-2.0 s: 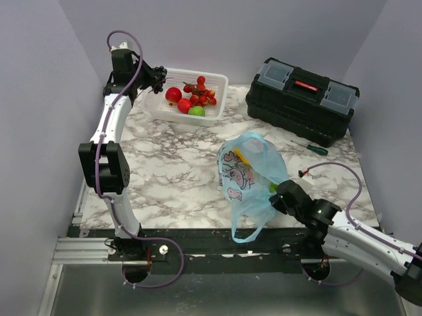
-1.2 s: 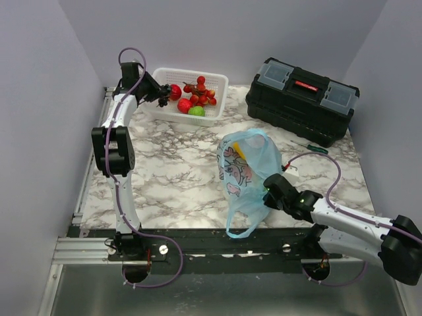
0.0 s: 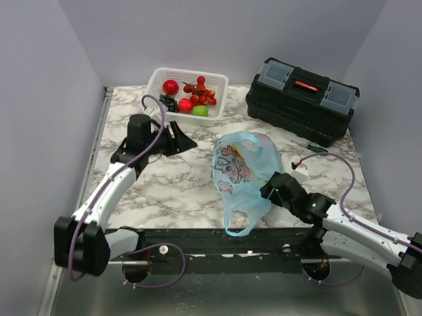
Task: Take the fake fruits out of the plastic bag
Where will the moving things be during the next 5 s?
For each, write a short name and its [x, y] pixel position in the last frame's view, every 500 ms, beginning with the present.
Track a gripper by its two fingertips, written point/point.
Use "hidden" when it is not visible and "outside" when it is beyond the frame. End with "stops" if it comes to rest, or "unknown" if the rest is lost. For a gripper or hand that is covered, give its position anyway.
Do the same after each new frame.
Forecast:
light blue plastic bag: [247, 178] [249, 181] [249, 178] [247, 173] [239, 163] [234, 157] [235, 166] [235, 174] [240, 176] [242, 178] [243, 181]
green grape bunch: hidden hidden hidden [266, 180] hidden [244, 178] [249, 181] [254, 184] hidden hidden [259, 187]
robot's left gripper: [188, 146]/[196, 143] [215, 179]/[221, 188] [241, 181]/[247, 192] [243, 181]/[248, 193] [228, 161]/[238, 173] [226, 172]/[236, 182] [243, 175]/[251, 181] [245, 185]/[251, 190] [255, 183]/[263, 190] [255, 192]/[264, 200] [256, 190]/[259, 192]
robot's right gripper: [262, 188]/[274, 194] [281, 193]/[283, 196] [280, 192]/[281, 193] [267, 184]/[267, 184] [257, 178]/[257, 178] [246, 181]/[246, 181] [256, 195]/[256, 195] [258, 191]/[258, 191] [260, 193]/[260, 193] [263, 198]/[263, 198] [264, 199]/[264, 199]

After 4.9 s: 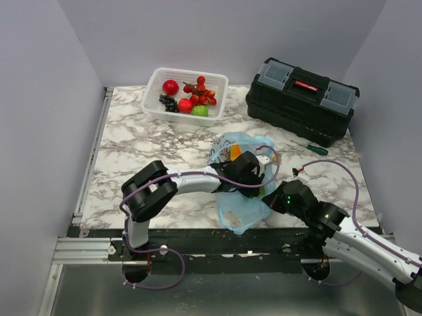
light blue plastic bag: [243, 180] [246, 182] [252, 186] [251, 184] [246, 179] [245, 179] [245, 179] [245, 179] [245, 179] [239, 174] [227, 166]
green grape bunch: [260, 188] [257, 179] [256, 159] [220, 122] [175, 101] [168, 89] [168, 82] [169, 93] [173, 100] stops
yellow-orange mango: [236, 155] hidden hidden [242, 160] [239, 157] [239, 157] [239, 157] [239, 157] [239, 156] [235, 152] [231, 147]
robot's left gripper: [255, 192]/[258, 194] [255, 180]/[259, 183] [257, 166]/[260, 170] [214, 122]/[218, 124] [165, 104]/[169, 102] [169, 87]/[172, 84] [167, 79]/[169, 77] [164, 83]/[168, 78] [162, 87]/[169, 80] [190, 123]/[197, 119] [191, 153]/[199, 157]
robot's right gripper: [263, 199]/[263, 199] [267, 198]/[267, 198] [285, 188]/[285, 188] [280, 188]/[280, 188] [273, 189]/[273, 189] [274, 187]/[274, 187] [274, 188]/[274, 188] [274, 189]/[274, 189] [274, 188]/[274, 188] [270, 187]/[270, 187] [227, 192]/[227, 192]

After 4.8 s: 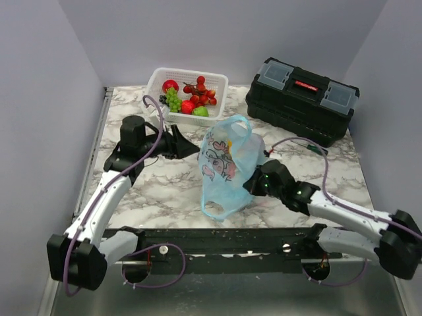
light blue plastic bag: [231, 167] [221, 165] [222, 167] [225, 170] [228, 173] [230, 176] [231, 176] [230, 172] stops
dark green avocado: hidden hidden hidden hidden [239, 165] [241, 165] [243, 166] [246, 167] [248, 168] [247, 173] [245, 178]
robot's left gripper: [191, 147]/[199, 148] [205, 166]/[212, 171] [217, 167]/[224, 172] [219, 167]/[226, 173] [217, 166]/[227, 173] [226, 164]/[235, 169] [235, 165]/[242, 168] [240, 157]/[253, 163] [246, 155]/[260, 161] [251, 165]/[262, 172] [246, 170]/[257, 177]
robot's right gripper: [244, 185]/[244, 185] [225, 191]/[226, 191] [236, 171]/[256, 170] [229, 156]/[251, 152] [234, 147]/[234, 147] [244, 149]/[244, 149] [245, 149]/[245, 149] [247, 150]/[247, 150] [253, 150]/[253, 150] [255, 153]/[255, 153] [259, 157]/[259, 157]

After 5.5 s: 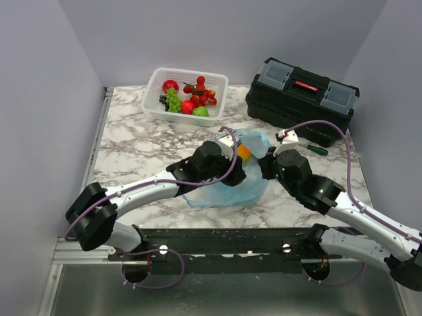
light blue plastic bag: [230, 172] [230, 172] [230, 172] [230, 172] [230, 172] [230, 172] [230, 172] [228, 171] [220, 171] [214, 175] [217, 178]
dark green avocado: [233, 178] [205, 159] [172, 133] [160, 111] [160, 95] [158, 95] [159, 106] stops
yellow-orange mango: [243, 152] [243, 152] [243, 152] [243, 152] [243, 152] [243, 152] [243, 152] [242, 152] [240, 153] hidden [233, 161]
robot's left gripper: [234, 168]/[245, 175] [203, 141]/[218, 145] [164, 125]/[177, 120] [152, 104]/[159, 94] [155, 91]/[162, 83] [149, 90]/[160, 80] [150, 102]/[160, 92] [180, 134]/[190, 127] [188, 146]/[199, 148] [212, 170]/[221, 176] [223, 171]/[233, 176]
robot's right gripper: [259, 160]/[259, 160] [259, 161]/[259, 161] [258, 161]/[258, 161] [259, 161]/[259, 161] [259, 161]/[259, 161] [258, 162]/[258, 162] [257, 162]/[257, 162] [251, 164]/[251, 164] [234, 169]/[234, 169] [228, 169]/[228, 169] [246, 174]/[246, 174]

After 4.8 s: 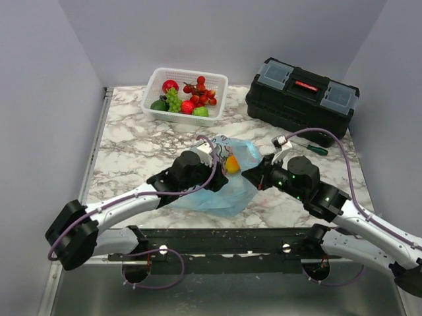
light blue plastic bag: [216, 178] [217, 179] [222, 175] [225, 175] [226, 172] [226, 170] stops
yellow-orange mango: [232, 163] [236, 158] [240, 157] hidden [245, 155] [243, 160] [233, 149] [204, 127] [172, 123] [175, 94] [176, 86]
robot's left gripper: [218, 174]/[228, 180] [229, 161]/[242, 166] [229, 160]/[243, 166] [238, 158]/[247, 162] [239, 158]/[245, 161] [232, 165]/[238, 169] [223, 155]/[230, 159] [192, 138]/[200, 139] [163, 133]/[170, 129] [170, 103]/[174, 97] [173, 94]/[173, 87]
robot's right gripper: [243, 172]/[243, 172] [249, 176]/[249, 176] [251, 176]/[251, 176] [252, 176]/[252, 176] [253, 175]/[253, 175] [260, 169]/[260, 169] stops

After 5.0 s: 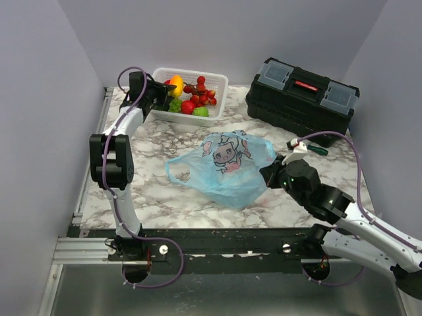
light blue plastic bag: [224, 169] [224, 169] [224, 169] [222, 169] [217, 169] [210, 169] [208, 169] [212, 179] [213, 181] [210, 180] [215, 182]
robot's left gripper: [173, 94]/[174, 87] [173, 94]/[173, 82] [174, 101]/[175, 89] [176, 119]/[179, 108] [192, 121]/[197, 114] [196, 142]/[200, 138] [195, 154]/[201, 151] [221, 168]/[229, 166] [230, 172]/[237, 171] [220, 177]/[227, 174] [232, 186]/[241, 185]
robot's right gripper: [261, 169]/[261, 169] [261, 168]/[261, 168] [260, 169]/[260, 169] [256, 169]/[256, 169] [246, 169]/[246, 169] [210, 171]/[210, 171] [208, 174]/[208, 174] [245, 175]/[245, 175] [234, 169]/[234, 169] [207, 162]/[207, 162] [225, 163]/[225, 163]

